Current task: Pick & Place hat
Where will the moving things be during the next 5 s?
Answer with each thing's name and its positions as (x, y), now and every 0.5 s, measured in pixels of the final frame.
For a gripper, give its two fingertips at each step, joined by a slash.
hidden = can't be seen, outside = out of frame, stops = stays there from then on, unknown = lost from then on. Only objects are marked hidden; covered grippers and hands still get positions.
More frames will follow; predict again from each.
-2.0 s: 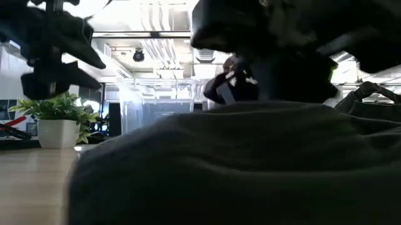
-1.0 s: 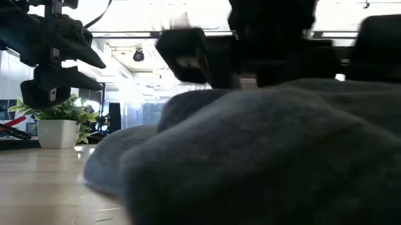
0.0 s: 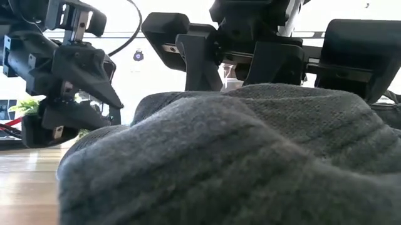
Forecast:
dark gray cap: (241, 166) (251, 162) (215, 137) (179, 112) (166, 22) (158, 78) (153, 109) (151, 115) stops
robot's left gripper: (116, 127)/(123, 105) (124, 133)/(131, 110) (148, 88)/(149, 86) (144, 57)/(144, 57) outside (144, 35)/(145, 34) (144, 79)/(144, 78) (140, 55)/(148, 50) (145, 29)/(153, 20) (134, 13)/outside outside
robot's right gripper: (210, 149)/(183, 138) (214, 154)/(187, 143) (207, 143)/(187, 132) outside/(210, 3) outside (243, 1)/(247, 7) (310, 35)/(313, 40) outside/(396, 84) outside outside (317, 52)/(317, 52)

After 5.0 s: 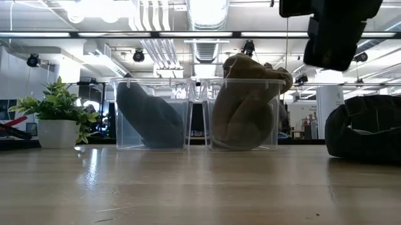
dark gray cap: (372, 129) (372, 129) (283, 130) (193, 131) (155, 134) (130, 138) (105, 142) (100, 142) (100, 142) (98, 140) (101, 95)
robot's left gripper: outside outside (36, 40)/(35, 16) (27, 84)/(30, 54) (20, 149)/(27, 125) (78, 149)/(89, 133) (103, 71)/(108, 49) (8, 102)/(18, 79) outside outside (33, 69)/(33, 69)
robot's right gripper: (317, 52)/(317, 52) outside (313, 151)/(313, 151) (276, 98)/(276, 98) (263, 164)/(263, 164) (195, 114)/(195, 114) (191, 124)/(191, 124) (192, 124)/(192, 124) (193, 125)/(193, 125) (192, 124)/(192, 124) (188, 52)/(188, 52)

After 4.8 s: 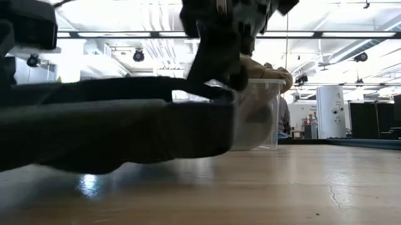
dark gray cap: (97, 124) (107, 51) (121, 84) (118, 95) (86, 114) (69, 128) (72, 127) (77, 127) (81, 127) (85, 127) (88, 127)
robot's left gripper: (6, 108)/(6, 108) (64, 29)/(64, 28) (77, 63)/(76, 64) (65, 69)/(60, 78) outside outside outside/(4, 122) (23, 145)/(37, 132) (34, 138)/(45, 124) (42, 125)/(50, 109) (45, 120)/(51, 102)
robot's right gripper: (187, 86)/(187, 86) (201, 32)/(201, 32) (211, 53)/(211, 53) (220, 67)/(220, 67) (222, 70)/(222, 70) (222, 70)/(222, 70) (210, 50)/(210, 50) (203, 52)/(203, 52) (208, 43)/(208, 43) (231, 14)/(231, 14) (210, 46)/(210, 46)

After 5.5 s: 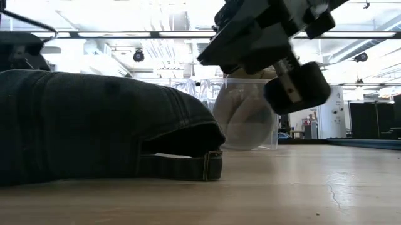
dark gray cap: (91, 127) (104, 126) (112, 123) (120, 129) (145, 97) (170, 29) (158, 48) (155, 87) (156, 109) stops
robot's left gripper: (42, 128)/(50, 117) (56, 136)/(64, 120) (55, 135)/(62, 118) (74, 96)/(74, 95) (96, 22)/(96, 21) outside outside (146, 53)/(146, 53) (158, 81)/(158, 81) (144, 62)/(148, 59) (140, 12)/(143, 2)
robot's right gripper: (201, 59)/(201, 59) (209, 90)/(209, 90) (188, 121)/(188, 121) (186, 105)/(186, 105) (244, 57)/(244, 57) (263, 57)/(263, 57) (268, 62)/(268, 62) (272, 65)/(272, 65) (273, 67)/(273, 67) (272, 67)/(272, 67) (266, 33)/(266, 33)

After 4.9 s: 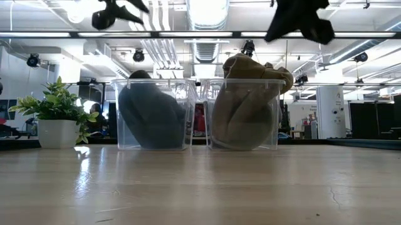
robot's left gripper: (144, 23)/(149, 14) outside outside outside outside outside outside (90, 12)/outside (98, 54)/(90, 44) (97, 56)/(88, 51) (96, 54)/(87, 49)
robot's right gripper: (266, 45)/(266, 45) (277, 1)/(277, 1) outside outside (316, 26)/(316, 26) (317, 57)/(317, 57) (320, 74)/(320, 74) stops

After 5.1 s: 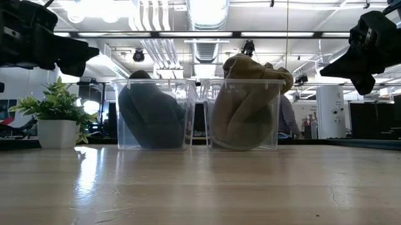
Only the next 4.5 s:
robot's right gripper: (320, 74)/(320, 74) (320, 74)/(320, 74) (316, 62)/(316, 62) (319, 41)/(319, 41) (319, 45)/(319, 45) stops

